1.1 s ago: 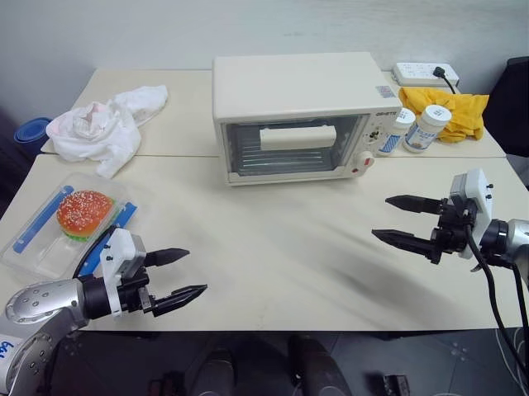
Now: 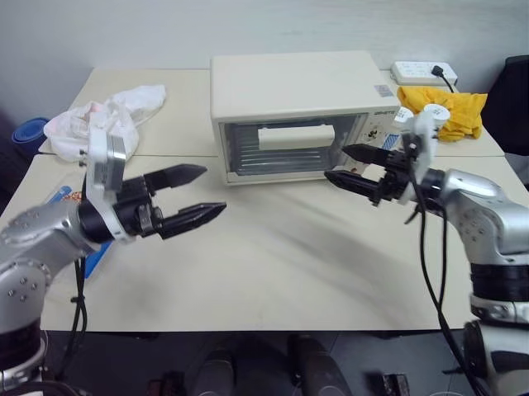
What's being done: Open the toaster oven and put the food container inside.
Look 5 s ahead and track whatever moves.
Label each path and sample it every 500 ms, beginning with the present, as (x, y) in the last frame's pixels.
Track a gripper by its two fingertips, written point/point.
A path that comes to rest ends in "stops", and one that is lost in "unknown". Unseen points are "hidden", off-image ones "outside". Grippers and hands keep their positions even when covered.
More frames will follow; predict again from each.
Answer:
glass toaster oven door with white handle: (293, 148) (293, 148) (294, 168) (292, 180) (296, 201) (292, 211) (292, 211) (292, 211) (292, 211) (292, 211) (298, 211)
clear food container with blue clips: (71, 228) (71, 228) (71, 228) (71, 228) (71, 228) (71, 228) (71, 228) (70, 228) (69, 228) (64, 224) (203, 187)
toy sesame hamburger: (85, 215) (85, 215) (85, 215) (85, 215) (85, 215) (85, 215) (85, 215) (85, 214) (83, 214) (81, 210) (221, 181)
left gripper: (207, 169)/(227, 205) (205, 155)/(220, 196) (228, 130)/(235, 146) (249, 159)/(252, 164) (250, 200)/(252, 203) (237, 218)/(241, 224) (116, 238)/(139, 245) (25, 263)/(57, 260) (50, 256)/(56, 261) (44, 256)/(49, 260) (168, 201)/(171, 205)
right gripper: (341, 148)/(323, 173) (326, 142)/(309, 169) (326, 172)/(309, 202) (330, 192)/(314, 222) (363, 225)/(351, 261) (370, 194)/(360, 232) (336, 181)/(334, 217) (320, 179)/(321, 214) (328, 181)/(328, 215) (333, 183)/(331, 219) (368, 193)/(360, 225)

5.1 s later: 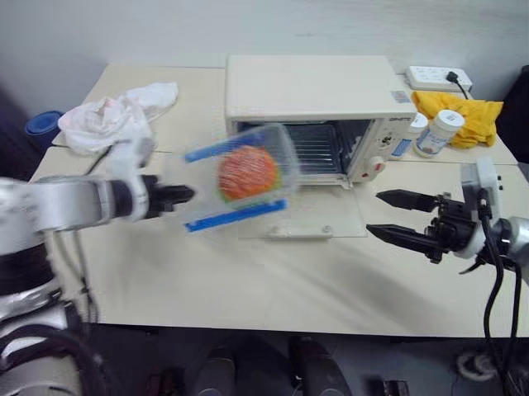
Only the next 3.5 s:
glass toaster oven door with white handle: (299, 211) (299, 211) (299, 211) (299, 211) (299, 211) (291, 209) (282, 206) (282, 202)
clear food container with blue clips: (231, 180) (284, 193) (293, 188) (296, 180) (298, 171) (290, 150) (282, 140) (281, 140)
toy sesame hamburger: (249, 176) (298, 192) (308, 189) (311, 179) (314, 170) (303, 147) (295, 135) (293, 135)
left gripper: (193, 190)/(195, 194) (248, 188)/(250, 192) (263, 193)/(264, 197) (271, 201)/(273, 204) (279, 208)/(281, 211) (247, 195)/(250, 203) (209, 187)/(215, 206) (178, 172)/(184, 214)
right gripper: (375, 195)/(365, 226) (391, 205)/(376, 238) (373, 205)/(361, 229) (347, 203)/(340, 217) (321, 201)/(319, 205) (329, 207)/(328, 210) (336, 228)/(334, 230) (334, 219)/(333, 222)

